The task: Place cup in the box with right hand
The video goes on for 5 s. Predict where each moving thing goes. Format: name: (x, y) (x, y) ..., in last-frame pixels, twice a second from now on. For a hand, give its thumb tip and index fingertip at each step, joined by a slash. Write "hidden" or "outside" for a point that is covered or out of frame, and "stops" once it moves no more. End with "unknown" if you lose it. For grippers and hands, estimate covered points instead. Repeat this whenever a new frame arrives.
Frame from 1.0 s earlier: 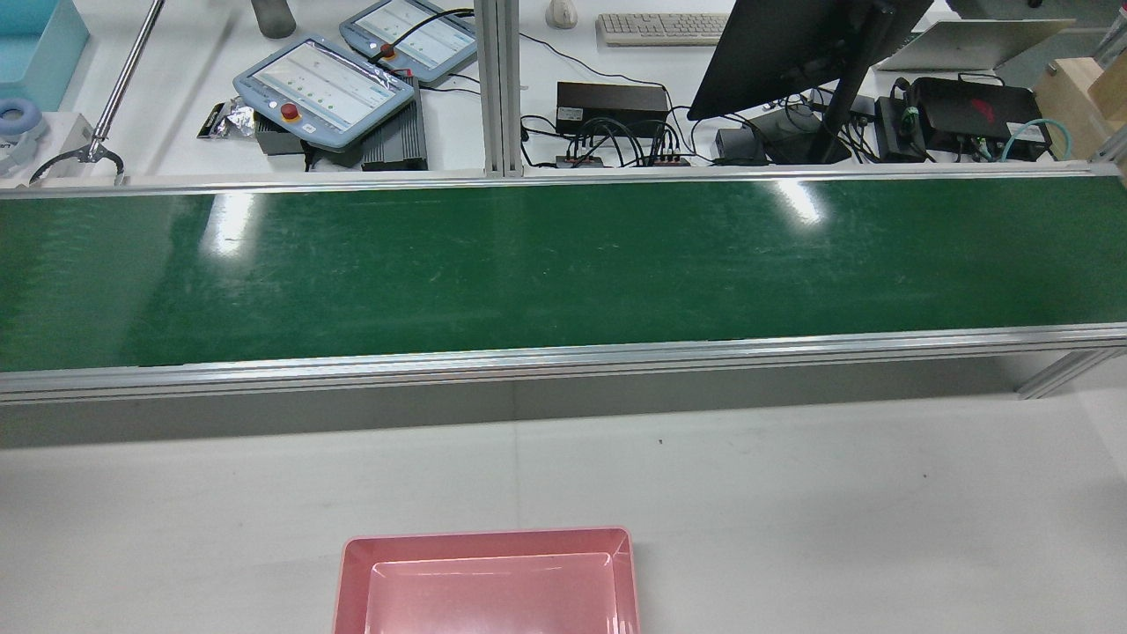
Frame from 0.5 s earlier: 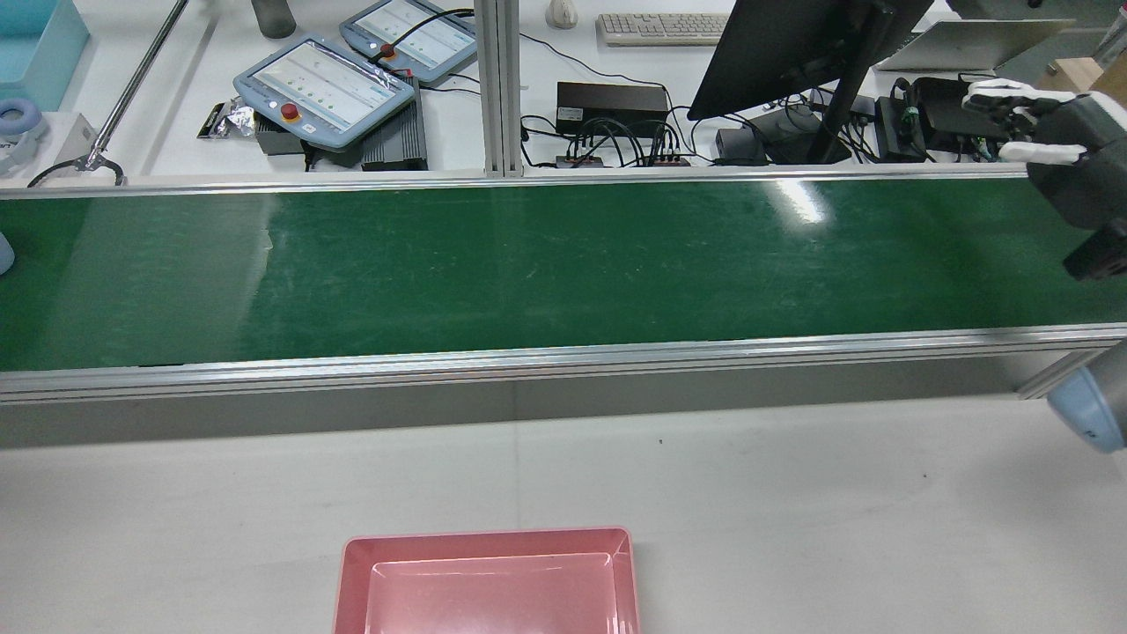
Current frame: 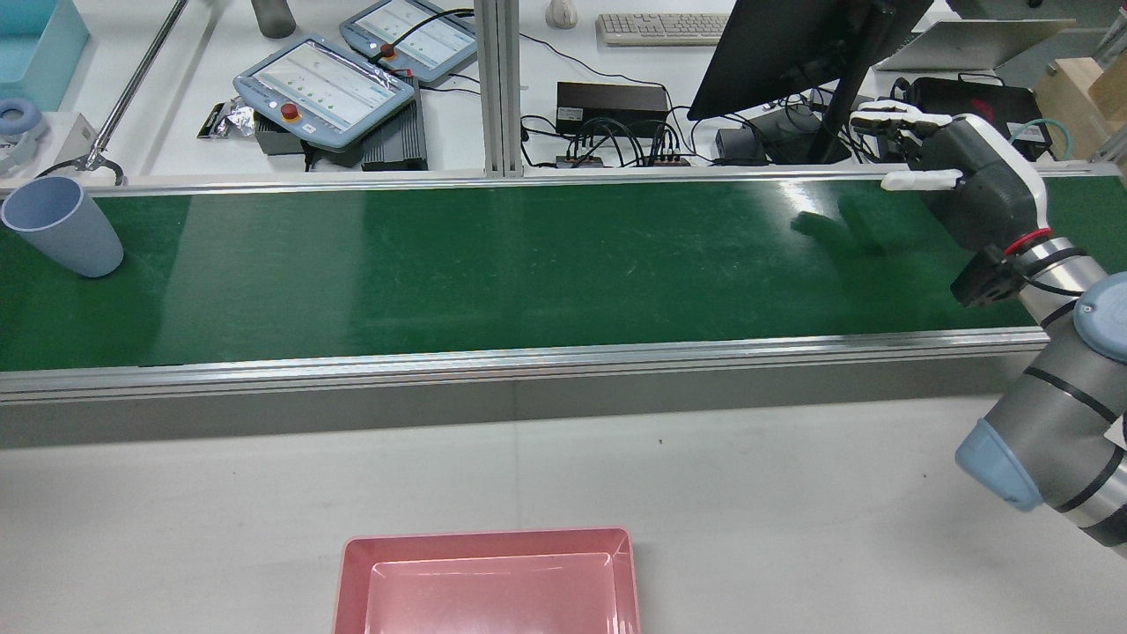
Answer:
blue plastic cup: (65, 225) (185, 222) (297, 219) (411, 215) (521, 211) (625, 208) (727, 206) (792, 197) (818, 178) (764, 212) (648, 362)
right robot hand: (882, 181)/(852, 116) (845, 199)/(820, 137) (828, 198)/(807, 138) (811, 201)/(792, 139) (789, 220)/(772, 155) (787, 236)/(765, 166) (782, 235)/(766, 167) (784, 227)/(776, 165) (793, 212)/(788, 145) (740, 256)/(726, 175) (624, 416)/(603, 326)

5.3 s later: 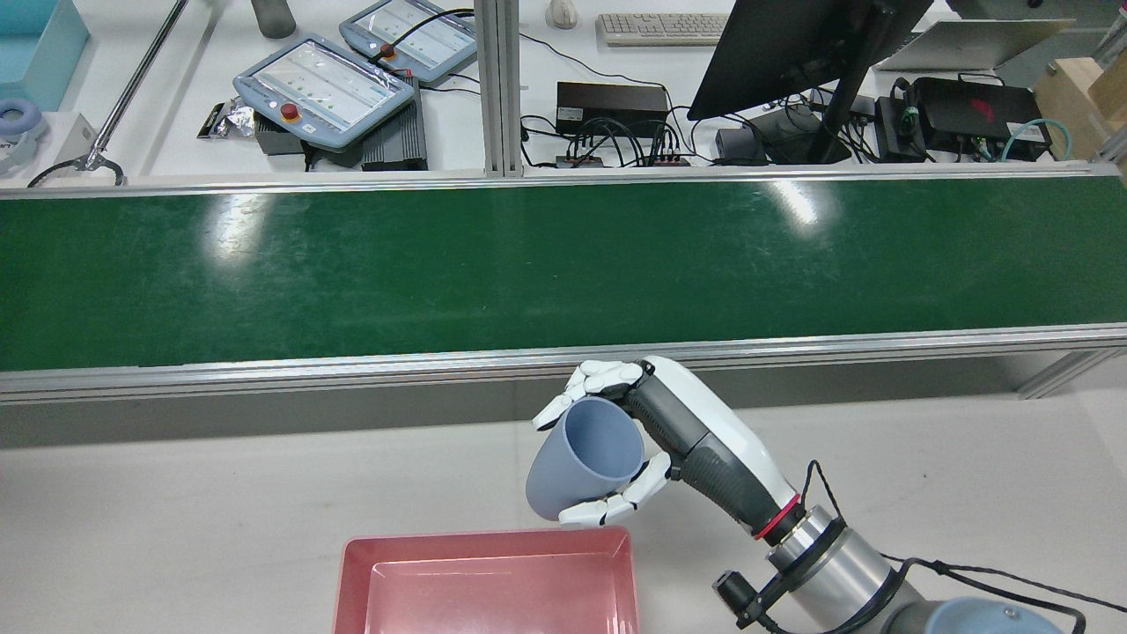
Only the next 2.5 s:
blue plastic cup: (583, 458) (535, 544) (491, 590) (445, 593) (407, 595) (407, 595)
right robot hand: (560, 516)/(535, 423) (532, 601)/(488, 495) (535, 621)/(463, 506) (605, 498)/(554, 400) (705, 363)/(672, 283) (942, 175)/(911, 113)

